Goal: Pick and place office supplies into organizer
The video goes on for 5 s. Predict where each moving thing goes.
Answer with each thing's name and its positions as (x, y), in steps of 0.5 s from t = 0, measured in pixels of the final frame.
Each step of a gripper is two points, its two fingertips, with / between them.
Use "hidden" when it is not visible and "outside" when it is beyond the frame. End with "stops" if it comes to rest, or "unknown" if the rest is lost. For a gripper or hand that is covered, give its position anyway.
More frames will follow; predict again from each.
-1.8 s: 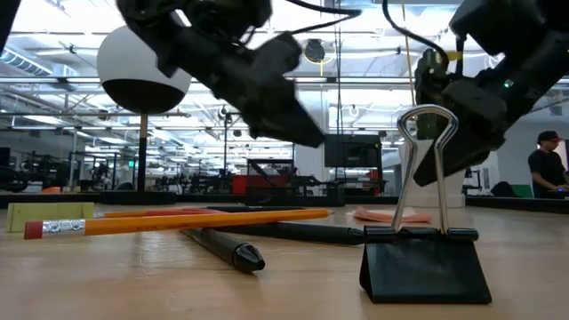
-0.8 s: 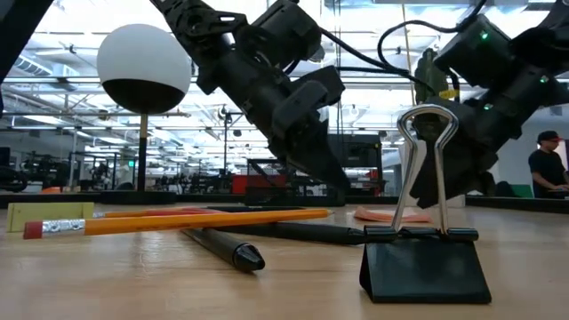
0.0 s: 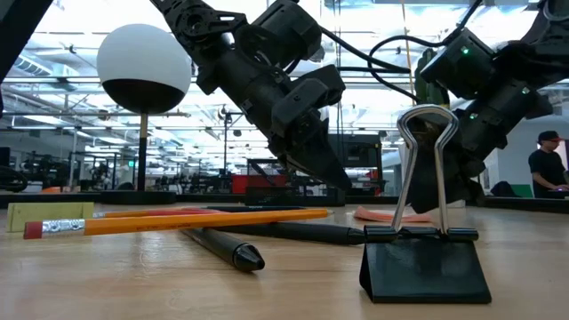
pink sticky note: (392, 215) (390, 215) (371, 205) (340, 185) (326, 173) (325, 167) (324, 161) (322, 178) (320, 201) stops
robot's left gripper: (347, 185)/(347, 185) (347, 182)/(349, 181) (327, 186)/(334, 183) (314, 161)/(321, 155) (297, 148)/(302, 146) (306, 140)/(311, 137) (307, 139)/(313, 136) (307, 140)/(312, 136) (307, 139)/(311, 136) (307, 139)/(312, 135) (314, 132)/(319, 129)
robot's right gripper: (404, 202)/(411, 212) (406, 204)/(407, 205) (386, 184)/(386, 184) (363, 168)/(363, 168) (337, 133)/(337, 133) (342, 127)/(342, 127) (341, 139)/(341, 139) (331, 157)/(331, 157) (329, 167)/(333, 167) (332, 156)/(336, 157) (404, 133)/(399, 139)

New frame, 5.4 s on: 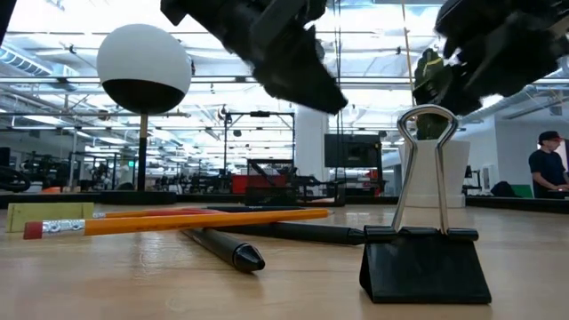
black binder clip: hidden hidden hidden hidden hidden hidden hidden (480, 178) (392, 157) (306, 132) (287, 130)
robot's left gripper: (338, 108)/(345, 101) (351, 89)/(365, 69) outside outside outside outside outside outside (268, 1)/outside (206, 61)/(223, 49) (195, 60)/(205, 42)
robot's right gripper: (470, 82)/(444, 99) outside/(533, 66) outside/(548, 94) outside/(517, 144) outside outside outside (540, 169)/(533, 170) (352, 124)/(352, 124) (294, 113)/(294, 113) (287, 116)/(287, 116)

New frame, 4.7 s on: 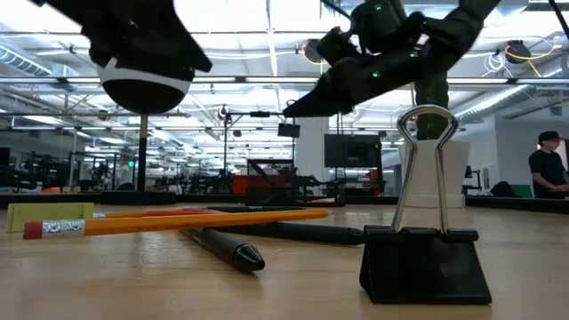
black binder clip: (289, 124) (285, 133) (282, 161) (283, 185) (286, 194) (286, 196) (286, 196) (286, 196) (286, 196) hidden hidden
robot's left gripper: (195, 78)/(211, 69) (193, 41)/(193, 12) (187, 20)/outside (186, 19)/outside (186, 20)/outside (185, 30)/outside (186, 38)/(180, 1) (188, 43)/(184, 7) (192, 48)/(189, 14) stops
robot's right gripper: (286, 113)/(286, 113) (283, 126)/(283, 126) (272, 154)/(272, 154) (279, 161)/(280, 161) (276, 159)/(278, 160) (250, 100)/(249, 103) (283, 79)/(279, 82) (287, 87)/(265, 98) (262, 140)/(244, 143) (257, 208)/(237, 203) (251, 212)/(233, 206)

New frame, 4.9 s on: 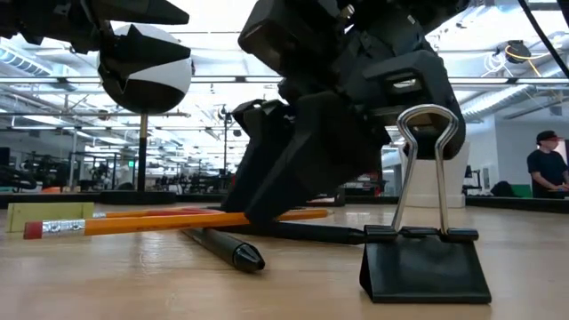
orange pencil: (178, 222) (195, 185) (212, 148) (238, 111) (297, 74) (321, 57) (320, 55) (325, 52) (317, 54) (297, 72) (277, 89)
robot's left gripper: (191, 52)/(188, 18) (191, 52)/(188, 19) (194, 41)/(192, 6) (205, 8)/outside (248, 22)/outside (277, 28)/outside (280, 27)/(285, 13) (283, 23)/(285, 18) (280, 21)/(281, 17) (266, 26)/(267, 24) (258, 69)/(259, 68)
robot's right gripper: (251, 211)/(232, 204) (241, 233)/(233, 229) (231, 204)/(229, 203) (259, 107)/(258, 107) (315, 60)/(315, 61) (316, 64)/(316, 65) (315, 60)/(315, 61) (320, 50)/(318, 55) (379, 124)/(373, 132) (423, 179)/(415, 183) (422, 181)/(415, 185)

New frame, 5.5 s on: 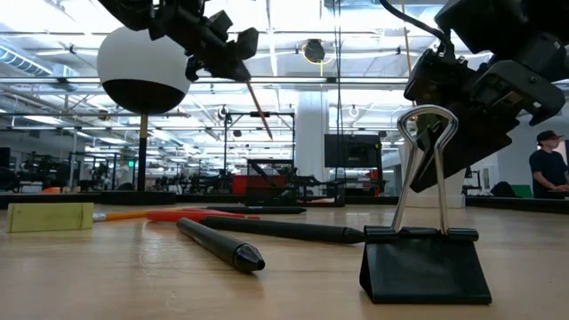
orange pencil: (258, 107) (260, 122) (261, 143) (260, 170) stops
robot's left gripper: (248, 78)/(249, 78) (253, 107)/(255, 106) (256, 114)/(261, 111) (283, 101)/(287, 95) (301, 71)/(305, 63) (262, 34)/(265, 23) (226, 39)/(228, 28) (225, 28)/(226, 17) stops
robot's right gripper: (420, 179)/(413, 184) (413, 179)/(408, 182) (413, 179)/(408, 182) (415, 179)/(409, 183) (421, 155)/(411, 163) (390, 134)/(381, 139) (322, 138)/(320, 138) (291, 191)/(289, 189) (294, 196)/(293, 195) (302, 209)/(301, 208) (291, 238)/(290, 237)

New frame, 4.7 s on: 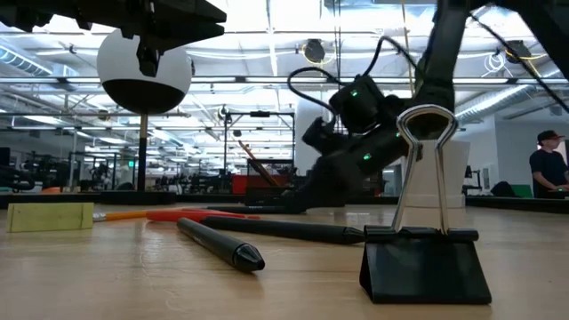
black pen: (256, 210) (267, 195) (277, 180) (288, 165) (284, 82) (283, 67) (274, 52) (264, 56) (260, 59) (261, 59) (274, 58)
robot's left gripper: (224, 28)/(226, 17) (224, 30)/(225, 18) (230, 23)/(231, 11) (233, 32)/(235, 21) (234, 33)/(237, 17) (235, 45)/(239, 12) (244, 60)/(251, 27) (247, 58)/(254, 27) (250, 49)/(252, 41) (250, 48)/(251, 43) (256, 44)/(258, 39)
robot's right gripper: (290, 222)/(290, 221) (300, 246)/(299, 245) (296, 229)/(296, 229) (304, 164)/(303, 165) (312, 98)/(311, 100) (310, 80)/(309, 82) (297, 67)/(296, 69) (282, 71)/(281, 73) (282, 71)/(281, 73) (286, 80)/(284, 91) (331, 105)/(331, 114)

